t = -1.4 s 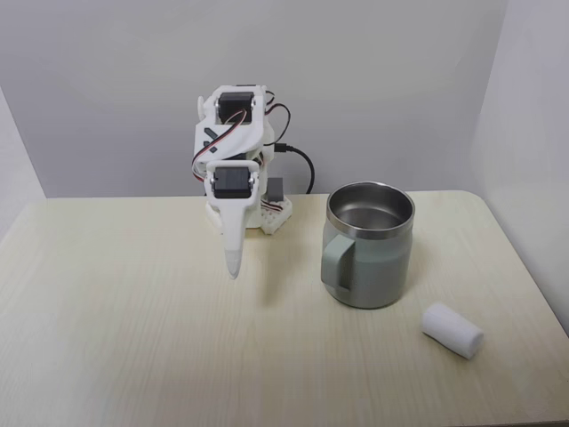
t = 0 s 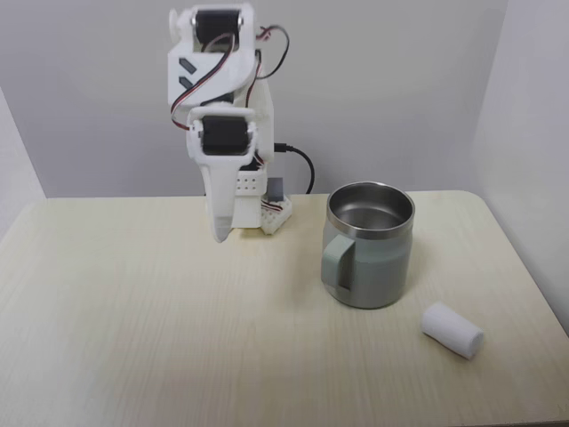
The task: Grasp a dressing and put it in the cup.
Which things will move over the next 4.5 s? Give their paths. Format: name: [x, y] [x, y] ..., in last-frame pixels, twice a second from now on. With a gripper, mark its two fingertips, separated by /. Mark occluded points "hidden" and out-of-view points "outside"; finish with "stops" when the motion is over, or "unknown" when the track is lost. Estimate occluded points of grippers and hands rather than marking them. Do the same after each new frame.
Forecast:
white gauze roll: [453, 330] [453, 330] [453, 330] [453, 330] [459, 315] [466, 300] [459, 216] [413, 168] hidden hidden
white robot gripper: [220, 238]/[220, 241] [336, 254]/[377, 252] [383, 294]/[422, 283] [430, 333]/[468, 315] [438, 319]/[473, 302] [445, 305]/[478, 289] [439, 227]/[471, 209] [393, 183]/[423, 165] [366, 172]/[397, 157] [358, 172]/[393, 159]

